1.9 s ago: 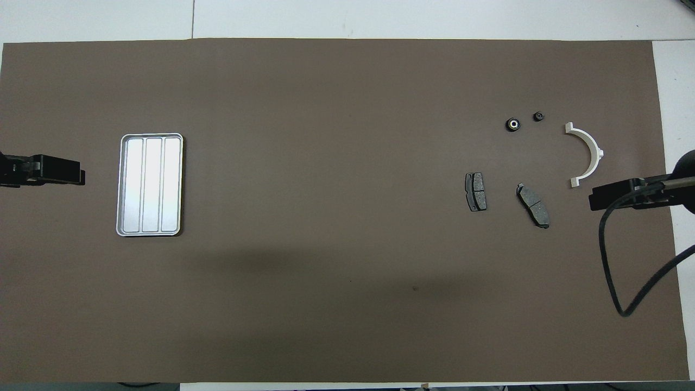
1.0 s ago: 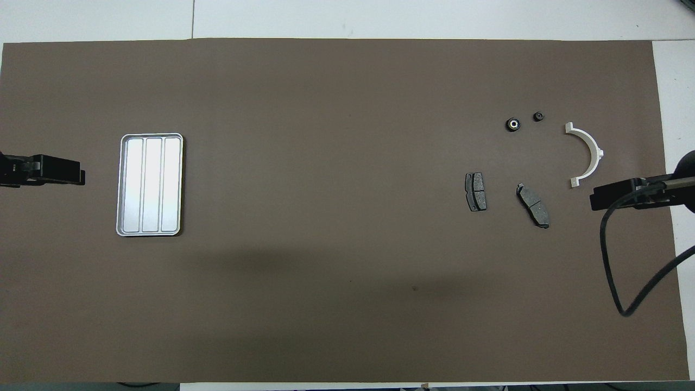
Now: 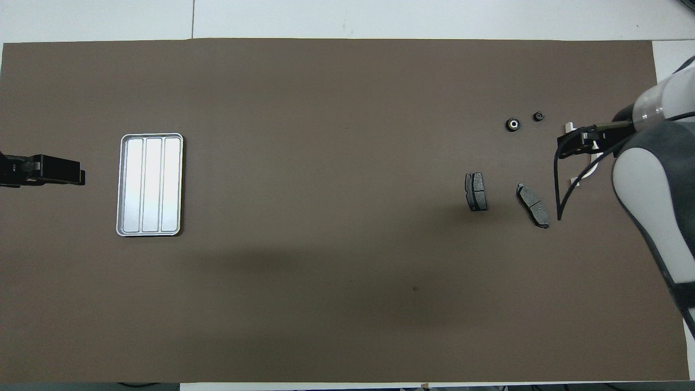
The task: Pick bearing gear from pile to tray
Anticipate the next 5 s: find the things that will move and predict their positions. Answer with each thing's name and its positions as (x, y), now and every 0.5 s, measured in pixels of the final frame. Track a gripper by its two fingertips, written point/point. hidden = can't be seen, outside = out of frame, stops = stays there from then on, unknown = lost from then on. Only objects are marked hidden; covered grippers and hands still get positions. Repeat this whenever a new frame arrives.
robot's right gripper: (615, 152)/(564, 153) (566, 138)/(526, 136) (543, 138)/(505, 133) (533, 133)/(497, 125) (530, 134)/(498, 124) (525, 131)/(499, 123) (518, 127)/(506, 123) (519, 132)/(506, 128) (520, 140)/(502, 137) (402, 182)/(386, 174) (338, 213)/(326, 203)

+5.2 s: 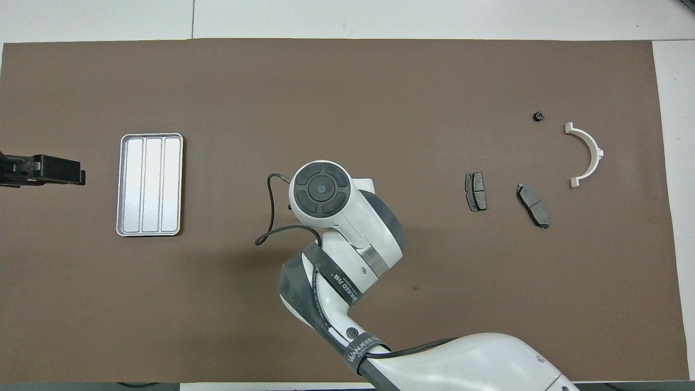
robot's left gripper: (77, 176)/(15, 179) (76, 176)/(13, 179) (75, 180)/(12, 183) (83, 190)/(23, 194) (182, 187)/(126, 196) (319, 186)/(275, 193) (343, 185)/(305, 191) (333, 198)/(296, 205) (333, 202)/(297, 209) (330, 201)/(304, 205) (309, 185)/(296, 188)
robot's right gripper: (329, 217)/(317, 208) (324, 213)/(313, 204) (322, 209)/(311, 201) (332, 211)/(314, 196) (434, 154)/(397, 137) (561, 115)/(516, 114) (589, 113)/(547, 115) (563, 126)/(525, 123) (561, 119)/(524, 115) (554, 122)/(518, 114) (550, 119)/(523, 114)

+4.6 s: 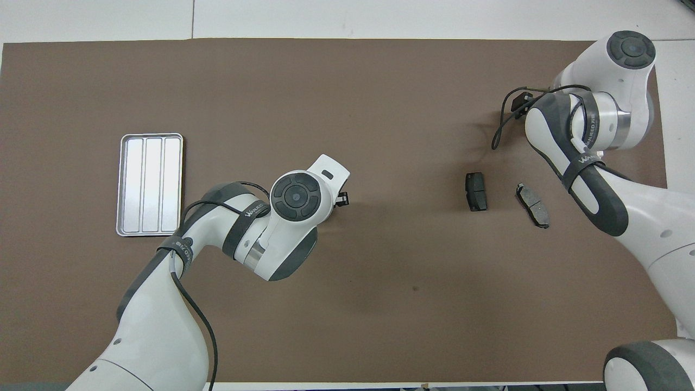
larger black bearing gear: hidden hidden hidden (103, 188) (136, 202) (146, 206) (148, 207) (150, 207) (150, 207) (150, 207) hidden
robot's left gripper: (328, 200)/(307, 204) (295, 178)/(281, 182) (110, 160)/(93, 161) (119, 194)/(105, 193) (146, 197)/(132, 196) (150, 201)/(136, 200) (152, 203)/(139, 203) (160, 202)/(135, 202) (140, 166)/(97, 167) (139, 164)/(96, 165) (145, 165)/(103, 166)
robot's right gripper: (553, 121)/(519, 114) (550, 119)/(523, 114) (542, 116)/(532, 114) (544, 118)/(534, 116) (551, 127)/(540, 125) (499, 145)/(486, 143) (401, 179)/(390, 174) (357, 202)/(348, 196) (336, 208)/(328, 203) (334, 206)/(326, 200) (358, 193)/(334, 175)

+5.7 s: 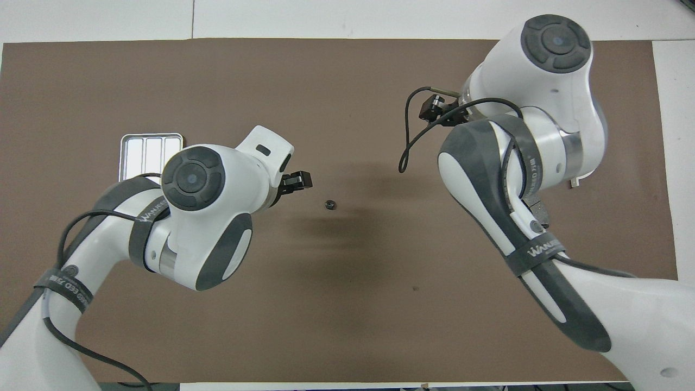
robot's left gripper: (299, 183)/(261, 192) (339, 203)/(303, 212) (342, 209)/(307, 217) (342, 208)/(308, 215) (342, 208)/(308, 214) (341, 204)/(307, 210) (341, 201)/(307, 207) (348, 198)/(314, 203) (346, 198)/(318, 202) (334, 197)/(322, 199) (239, 158)/(229, 159)
robot's right gripper: (476, 138)/(434, 124) (525, 126)/(480, 117) (547, 120)/(500, 123) (607, 142)/(553, 153) (642, 177)/(582, 189) (645, 191)/(584, 203) (643, 184)/(581, 194) stops

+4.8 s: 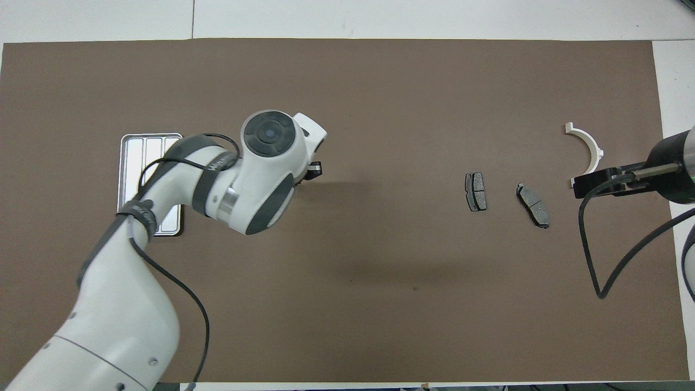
smaller black bearing gear: hidden (159, 152) (127, 157) (145, 163) (149, 167) stops
robot's left gripper: (296, 178)/(286, 179) (155, 147)/(144, 147) (137, 152)/(127, 151) (149, 160)/(139, 159) (153, 166)/(144, 165) (160, 166)/(132, 165) (108, 126)/(62, 129) (7, 140)/outside (37, 190)/outside (66, 193)/(1, 201) (64, 197)/outside

